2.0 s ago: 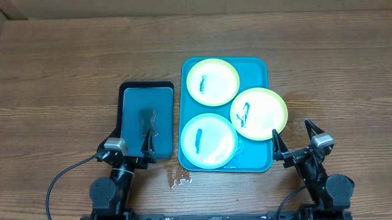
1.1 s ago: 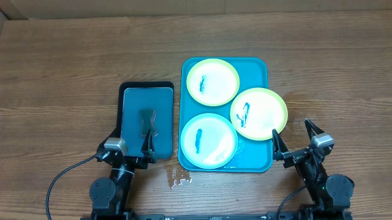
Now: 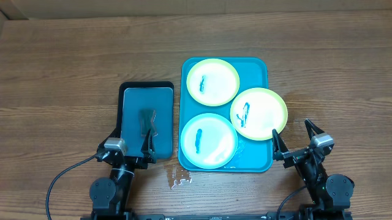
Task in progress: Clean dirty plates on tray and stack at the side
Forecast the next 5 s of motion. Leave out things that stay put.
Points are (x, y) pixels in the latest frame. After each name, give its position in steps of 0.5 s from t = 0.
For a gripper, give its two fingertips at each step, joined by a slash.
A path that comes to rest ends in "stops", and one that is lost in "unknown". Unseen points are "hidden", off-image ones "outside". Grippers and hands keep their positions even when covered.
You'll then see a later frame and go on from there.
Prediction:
light blue plate: (209, 141) (209, 141) (209, 141) (209, 141) (209, 140) (211, 137) (213, 133) stops
yellow plate: (258, 114) (258, 114) (258, 114) (258, 114) (259, 113) (262, 110) (264, 108) stops
dark green sponge: (148, 123) (148, 123) (148, 123) (148, 123) (148, 123) (149, 124) (149, 125) (147, 123) (146, 120) (208, 116) (203, 130)
robot's left gripper: (119, 128)/(149, 130) (118, 128)/(148, 129) (126, 117)/(157, 126) (148, 108)/(172, 99) (112, 125)/(143, 114) (127, 125)/(153, 117) (147, 128)/(151, 126) (147, 124)/(147, 124) (145, 122)/(146, 122) (206, 111)/(206, 111) (202, 127)/(202, 127)
robot's right gripper: (274, 130)/(306, 121) (274, 130)/(305, 121) (281, 125)/(313, 114) (267, 112)/(289, 113) (233, 145)/(243, 145) (240, 136)/(241, 136) (243, 134)/(243, 134) (243, 134)/(244, 134) stops

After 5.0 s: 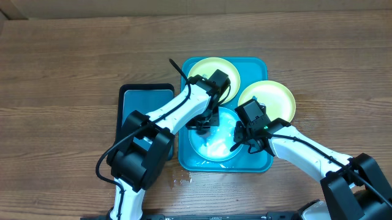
light blue plate: (216, 134) (216, 134) (215, 132) (216, 126) (216, 126) (214, 127) (216, 130) (220, 133) (154, 101) (149, 103) (153, 101)
yellow plate: (214, 81) (214, 81) (215, 79) (220, 76) stops
dark green sponge: (203, 130) (212, 131) (203, 140) (213, 127) (211, 132) (191, 128) (170, 126) (149, 127) (149, 127) hidden hidden
robot's left gripper: (202, 127)/(202, 127) (217, 131)/(217, 131) (192, 140)/(193, 140) (207, 121)/(207, 121) (219, 134)/(219, 134) (185, 127)/(185, 127) (145, 106)/(145, 106) (131, 125)/(146, 119) (81, 113)/(115, 90) (86, 119)/(119, 96) (50, 147)/(83, 115)
robot's right gripper: (245, 134)/(246, 134) (245, 133)/(246, 133) (243, 133)/(243, 133) (245, 132)/(246, 132) (245, 132)/(245, 132) (241, 133)/(241, 133) (244, 133)/(245, 133) (249, 136)/(249, 136) (193, 93)/(193, 93) (180, 103)/(180, 102) (183, 104)/(183, 104)

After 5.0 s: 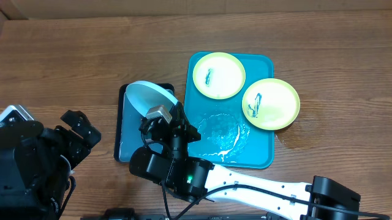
light blue plate: (153, 101) (153, 101) (153, 98) (154, 89) (254, 61) (303, 71) (317, 105) (312, 106) stops
yellow plate: (271, 104) (271, 104) (271, 104) (271, 104) (271, 104) (271, 104) (271, 104) (269, 105) (268, 101) (234, 123) (228, 129)
robot's left gripper: (50, 147)/(83, 115) (50, 145)/(83, 112) (50, 145)/(83, 112) (50, 145)/(83, 112) (50, 145)/(83, 112) (50, 145)/(83, 112) (50, 145)/(83, 112) (50, 145)/(83, 112) (50, 145)/(83, 112) (49, 144)/(82, 112) (100, 126)/(123, 116)
robot's right gripper: (183, 104)/(183, 104) (183, 104)/(183, 104) (183, 102)/(183, 102) (185, 96)/(185, 96) (233, 70)/(233, 70) (375, 128)/(375, 128) (333, 129)/(333, 129) (296, 99)/(310, 108) (293, 113)/(293, 113) (255, 127)/(255, 127) (252, 126)/(264, 127)

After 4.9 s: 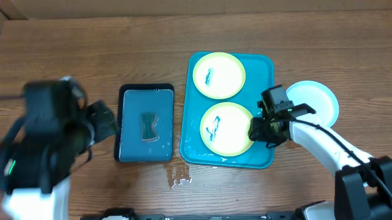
dark green sponge: (149, 127) (149, 127) (149, 128) (149, 129) (157, 121) (168, 111) (178, 101) (213, 118) (215, 124) (227, 131) (221, 129)
robot's left gripper: (89, 127)/(112, 114) (141, 132)/(150, 129) (149, 134)/(150, 134) (145, 129)/(147, 129) (144, 114)/(144, 114) (146, 131)/(146, 131) (168, 90)/(168, 90) (231, 110)/(231, 110) (212, 120)/(212, 120) (227, 118)/(227, 118) (207, 135)/(207, 135)
robot's right gripper: (250, 135)/(262, 136) (254, 118)/(267, 119) (254, 118)/(267, 120) (254, 119)/(267, 120) (262, 122)/(272, 124) (254, 125)/(262, 126) (253, 131)/(256, 132) (254, 133)/(254, 133) stops

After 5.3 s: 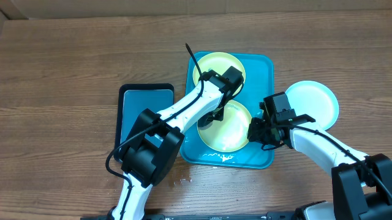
yellow plate: (225, 126) (227, 128) (226, 130) (224, 129) (224, 131) (208, 119) (189, 103) (171, 92) (162, 96) (153, 100) (148, 100)
dark green sponge: (206, 122) (235, 126) (222, 133) (206, 124) hidden hidden hidden (146, 128) stops
robot's left gripper: (200, 115)/(200, 115) (240, 124)/(240, 124) (221, 128)/(221, 128) (195, 119)/(195, 119) (172, 96)/(173, 96) (140, 120)/(140, 120) (121, 118)/(145, 108) (78, 119)/(115, 100) (73, 132)/(111, 114) stops
robot's right gripper: (252, 135)/(252, 135) (253, 136)/(253, 136) (253, 136)/(253, 136) (249, 136)/(249, 136) (251, 137)/(251, 137) (251, 138)/(251, 138) (260, 138)/(260, 138) (194, 84)/(194, 84) (181, 96)/(181, 96) (182, 103)/(182, 103) (182, 101)/(182, 101)

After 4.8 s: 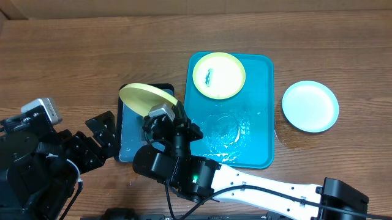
yellow plate: (149, 101) (146, 98) (146, 97) (171, 69) (274, 95) (314, 106) stops
yellow plate: (219, 76) (219, 76) (219, 76) (219, 76) (219, 76) (219, 76) (219, 76) (222, 91) (227, 116) (227, 125) (227, 125)
robot's left gripper: (73, 133)/(111, 114) (73, 133)/(111, 114) (73, 133)/(111, 114) (74, 133)/(111, 115) (74, 133)/(111, 115) (74, 133)/(111, 115) (74, 132)/(111, 115) (74, 133)/(111, 115) (73, 132)/(111, 114) (99, 137)/(133, 125) (136, 132)/(148, 128)
robot's right gripper: (183, 102)/(183, 102) (182, 100)/(182, 100) (182, 100)/(182, 100) (204, 74)/(204, 74) (338, 120)/(338, 120) (292, 91)/(304, 98) (234, 75)/(251, 75) (250, 100)/(250, 100) (261, 123)/(261, 123) (250, 132)/(261, 135) (250, 125)/(264, 128)

